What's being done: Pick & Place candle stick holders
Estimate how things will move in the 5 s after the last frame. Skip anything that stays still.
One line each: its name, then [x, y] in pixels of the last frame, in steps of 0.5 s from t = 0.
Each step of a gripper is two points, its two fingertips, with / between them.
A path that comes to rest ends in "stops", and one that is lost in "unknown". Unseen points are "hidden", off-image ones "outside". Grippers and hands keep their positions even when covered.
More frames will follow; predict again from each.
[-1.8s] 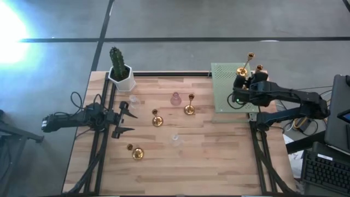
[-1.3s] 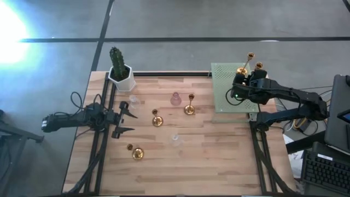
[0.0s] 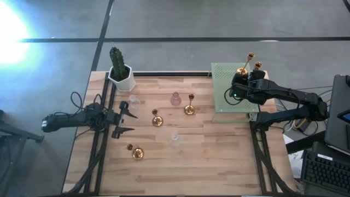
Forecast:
robot's right gripper: [247, 73]/[256, 75] [241, 75]/[252, 76] [232, 93]/[239, 93] [217, 134]/[222, 132] [198, 145]/[202, 143] [179, 149]/[183, 146] [165, 142]/[169, 140] [155, 133]/[159, 129] [171, 134]/[174, 132] [185, 141]/[186, 140] [189, 144]/[190, 143]

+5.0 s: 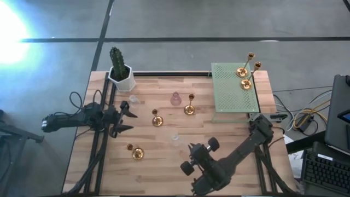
gold candlestick holder: [157, 119] [157, 119] [157, 119] [157, 119] [157, 119] [158, 119] [163, 121] [170, 123] [174, 127] [173, 130] [173, 131]
robot's left gripper: [138, 118]/[134, 127] [139, 110]/[140, 119] [144, 112]/[145, 121] [150, 112]/[150, 121] [157, 112]/[157, 121] [160, 116]/[160, 117] [165, 117]/[164, 118] [171, 119]/[171, 120] [174, 125]/[174, 125] [173, 128]/[173, 128] [173, 128]/[173, 129]
robot's right gripper: [189, 144]/[190, 143] [200, 141]/[201, 141] [205, 137]/[206, 136] [205, 136]/[205, 135] [204, 136]/[205, 135] [204, 137]/[205, 136] [200, 140]/[201, 140] [193, 139]/[195, 137] [180, 133]/[186, 128] [173, 131]/[178, 126] [170, 129]/[172, 127]

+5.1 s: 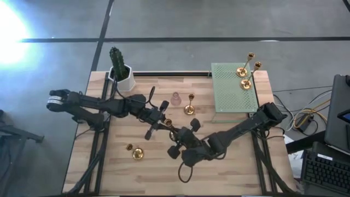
gold candlestick holder: [173, 131] [173, 132] [186, 131] [198, 129] [207, 126] [209, 117] [223, 110] [233, 103] [240, 96] [247, 89] [246, 81]
robot's left gripper: [173, 128]/[173, 129] [174, 126]/[171, 133] [154, 118]/[149, 130] [140, 115]/[136, 126] [142, 117]/[139, 127] stops
robot's right gripper: [171, 128]/[171, 128] [171, 129]/[171, 129] [189, 132]/[189, 132] [197, 129]/[198, 129] [205, 123]/[206, 122] [206, 114]/[206, 114] [222, 107]/[222, 107] [234, 100]/[234, 100] [240, 92]/[240, 92] [245, 87]/[246, 87] [242, 83]/[242, 83]

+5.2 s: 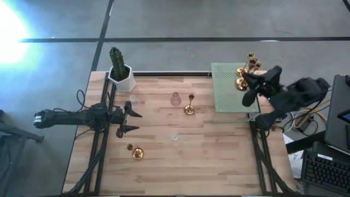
gold candlestick holder: [246, 77] [227, 75] [211, 69] [213, 89] [222, 107] [230, 104] [241, 96] [246, 92] stops
robot's right gripper: [242, 74]/[243, 74] [225, 71]/[226, 71] [202, 63]/[203, 63] [211, 89]/[211, 89] [220, 109]/[220, 109] [229, 102]/[229, 102] [240, 93]/[240, 93] [246, 88]/[246, 88] stops

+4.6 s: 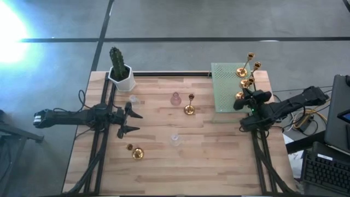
robot's right gripper: [243, 88]/[244, 88] [245, 88]/[245, 88] [247, 87]/[247, 87] [246, 89]/[246, 89] [245, 91]/[245, 91] [245, 91]/[245, 91] [247, 90]/[247, 90] [248, 90]/[248, 90] stops

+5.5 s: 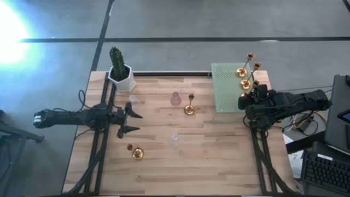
robot's right gripper: [245, 93]/[249, 92] [245, 94]/[249, 92] [248, 95]/[249, 95] [250, 102]/[251, 102] [253, 96]/[254, 95] [253, 94]/[253, 93] [255, 85]/[255, 85] [244, 90]/[244, 90] [245, 83]/[245, 83] [258, 78]/[258, 78] [261, 86]/[261, 86]

